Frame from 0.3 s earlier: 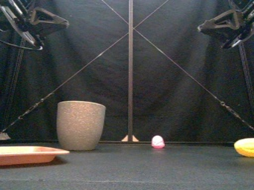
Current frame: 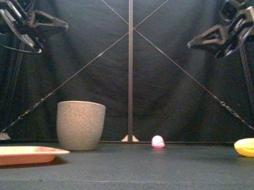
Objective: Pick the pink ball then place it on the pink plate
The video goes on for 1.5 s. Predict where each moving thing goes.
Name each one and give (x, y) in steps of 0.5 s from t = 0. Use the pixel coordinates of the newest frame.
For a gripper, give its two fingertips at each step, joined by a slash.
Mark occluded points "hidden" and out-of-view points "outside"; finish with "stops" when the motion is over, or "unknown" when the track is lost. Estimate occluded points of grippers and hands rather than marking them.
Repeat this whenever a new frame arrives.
right gripper: (188, 45)/(190, 46) (173, 86)/(170, 83) (161, 119)/(155, 115) (155, 137)/(151, 134)

